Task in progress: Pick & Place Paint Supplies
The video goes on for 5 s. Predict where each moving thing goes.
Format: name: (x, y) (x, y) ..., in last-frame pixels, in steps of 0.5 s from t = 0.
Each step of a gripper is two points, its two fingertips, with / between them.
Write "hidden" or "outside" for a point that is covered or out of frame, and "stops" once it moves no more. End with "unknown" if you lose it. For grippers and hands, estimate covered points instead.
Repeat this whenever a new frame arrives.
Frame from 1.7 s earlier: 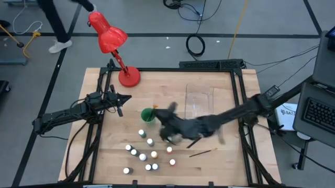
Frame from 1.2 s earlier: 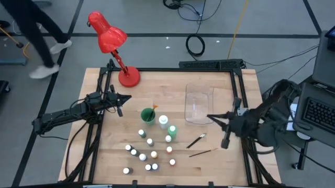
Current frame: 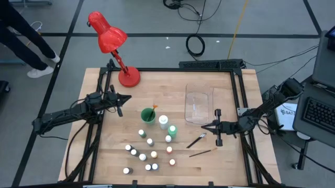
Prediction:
thin orange-tipped paintbrush: (203, 152) (203, 152) (203, 152) (203, 152) (203, 152) (204, 151) (205, 150) hidden hidden (145, 99) (150, 106)
black white-tipped paintbrush: (196, 141) (196, 141) (196, 141) (196, 141) (195, 139) (193, 135) (192, 132) hidden hidden (192, 132) (192, 132)
robot's right gripper: (201, 127)/(201, 127) (198, 137)/(198, 137) (206, 155)/(206, 154) (214, 153)/(215, 147) (217, 151)/(217, 146) (218, 151)/(218, 150) (218, 153)/(218, 153) (189, 131)/(189, 131) (164, 91)/(164, 91) (158, 84)/(158, 84) (157, 90)/(157, 90)

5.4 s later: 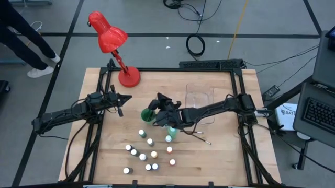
robot's right gripper: (159, 92)/(159, 92) (160, 92)/(160, 92) (159, 96)/(158, 96) (173, 88)/(174, 85) (187, 125)/(187, 121) (193, 135)/(193, 133) (195, 136)/(195, 133) (200, 153)/(200, 153) (210, 153)/(210, 153) (209, 148)/(212, 143) (211, 147)/(213, 143)

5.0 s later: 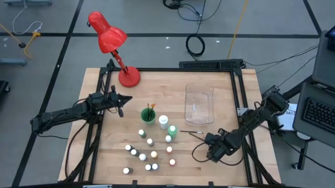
black white-tipped paintbrush: (200, 138) (200, 138) (201, 140) (201, 141) (190, 146) (183, 147) stops
robot's right gripper: (211, 147)/(213, 143) (211, 145)/(213, 141) (208, 142)/(210, 138) (212, 146)/(212, 146) (203, 152)/(203, 152) (180, 131)/(180, 131) (189, 151)/(189, 150) (190, 160)/(191, 155) (190, 162)/(191, 157) (192, 153)/(193, 149) (195, 150)/(196, 146)

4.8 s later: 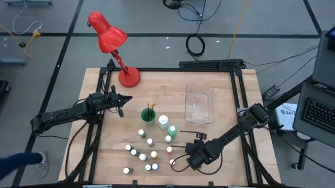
black white-tipped paintbrush: (183, 147) (186, 149) (189, 150) (189, 153) (167, 133) (147, 99) (150, 100) (151, 108) (151, 107) (152, 108) (152, 111)
robot's right gripper: (193, 151)/(194, 146) (195, 151)/(196, 147) (199, 152)/(199, 152) (204, 154)/(204, 154) (176, 138)/(176, 138) (161, 91)/(161, 91) (162, 93)/(162, 93) (160, 99)/(160, 99) (161, 100)/(161, 100) (162, 98)/(162, 98) (159, 102)/(159, 102)

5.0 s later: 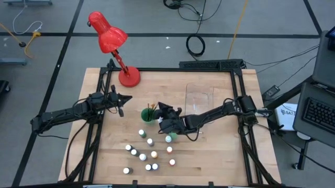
robot's right gripper: (159, 102)/(159, 102) (159, 103)/(158, 103) (197, 85)/(198, 84) (195, 129)/(195, 128) (188, 137)/(189, 136) (190, 139)/(190, 139) (189, 144)/(189, 144) (190, 147)/(191, 142) (200, 147)/(201, 140) (202, 141)/(204, 135) (201, 138)/(203, 132)

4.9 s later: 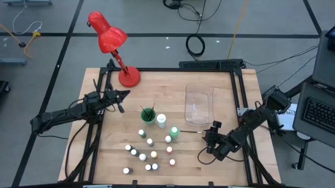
black white-tipped paintbrush: (192, 132) (192, 132) (192, 132) (190, 135) (185, 140) (175, 140) (166, 126) (157, 114) (152, 111) stops
robot's right gripper: (201, 138)/(203, 132) (201, 137)/(203, 132) (201, 137)/(202, 134) (201, 138)/(201, 138) (197, 145)/(197, 145) (192, 145)/(192, 144) (165, 116)/(165, 116) (160, 112)/(160, 112) (157, 111)/(157, 111) (155, 110)/(154, 107) (177, 137)/(177, 134)

